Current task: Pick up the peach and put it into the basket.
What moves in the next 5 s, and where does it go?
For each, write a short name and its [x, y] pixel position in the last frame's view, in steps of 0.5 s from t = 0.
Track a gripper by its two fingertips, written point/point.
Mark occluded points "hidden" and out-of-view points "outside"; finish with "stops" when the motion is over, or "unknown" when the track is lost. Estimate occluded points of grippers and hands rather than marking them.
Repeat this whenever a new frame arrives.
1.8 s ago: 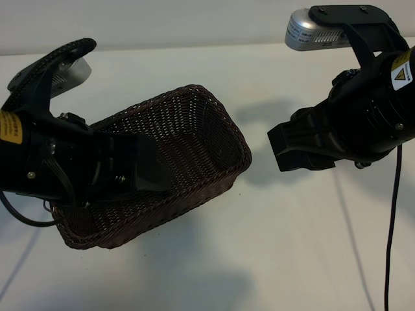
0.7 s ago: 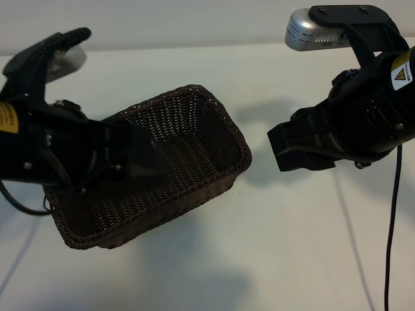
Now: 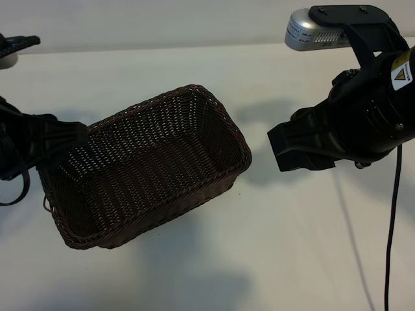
dark brown wicker basket: [146, 168] [146, 168] [146, 168] [146, 168] [146, 168] [146, 168] [146, 168] [149, 166] [159, 158] [178, 142] [196, 126]
robot's left gripper: [29, 154]/[68, 150] [13, 170]/[47, 158] [51, 181]/[82, 168] [54, 185]/[85, 171] [41, 198]/[73, 182] [42, 213]/[73, 196] [63, 214]/[92, 199] [75, 206]/[88, 199] [82, 198]/[87, 195] [89, 182]/[95, 179] [107, 135]/[112, 133]

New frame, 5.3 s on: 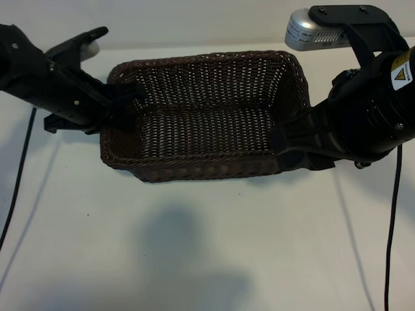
dark brown wicker basket: [206, 117] [209, 125] [212, 133] [214, 137] stops
robot's left gripper: [130, 127]/[135, 125] [141, 142]/[145, 141] [138, 142]/[156, 136] [121, 127]/[149, 117] [116, 113]/[148, 105] [115, 123]/[148, 118] [116, 147]/[151, 142] [129, 158]/[165, 154] [112, 160]/[148, 155] [112, 160]/[148, 155] [117, 152]/[153, 145]
robot's right gripper: [280, 162]/[312, 156] [280, 162]/[312, 156] [280, 162]/[312, 156] [280, 162]/[312, 156] [280, 162]/[312, 156] [280, 162]/[312, 156] [274, 152]/[306, 147] stops

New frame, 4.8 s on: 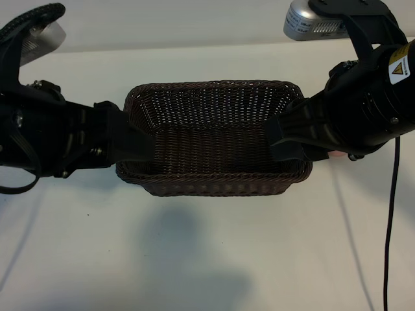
robot's left gripper: [115, 155]/[151, 149] [129, 154]/[165, 147] [130, 159]/[165, 152] [133, 172]/[168, 165] [132, 177]/[167, 170] stops
robot's right gripper: [274, 151]/[306, 146] [274, 151]/[306, 146] [274, 151]/[306, 146] [274, 151]/[306, 146] [274, 151]/[306, 146] [274, 151]/[306, 146] [271, 151]/[302, 145] [311, 125]/[343, 114] [330, 101]/[365, 96] [326, 128]/[358, 125] [334, 126]/[365, 125]

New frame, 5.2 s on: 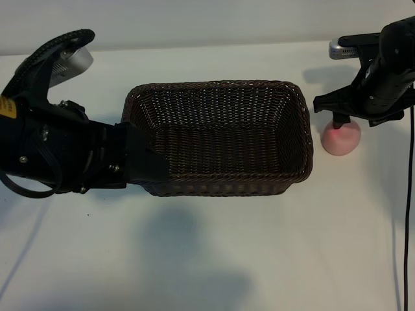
pink peach: [341, 137] [338, 139] [349, 127] [358, 99] [322, 101] [274, 129] [248, 154] [249, 155] [240, 164] stops
robot's right gripper: [337, 125]/[368, 123] [341, 135]/[351, 135] [355, 121]/[357, 121] [370, 93]/[373, 93] [322, 77]/[324, 77] [266, 108]/[269, 107] [245, 145]/[247, 145] [239, 149]/[252, 144] [229, 147]/[255, 136] [237, 135]/[264, 124] [249, 140]/[278, 129]

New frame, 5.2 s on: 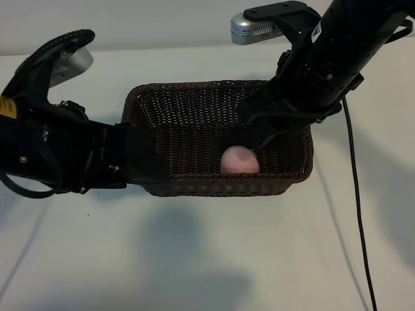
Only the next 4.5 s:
robot's right gripper: [253, 141]/[283, 131] [244, 153]/[276, 140] [258, 148]/[292, 133] [284, 179]/[319, 164] [284, 179]/[319, 164] [278, 171]/[314, 159] [267, 154]/[305, 150] [266, 150]/[305, 151] stops

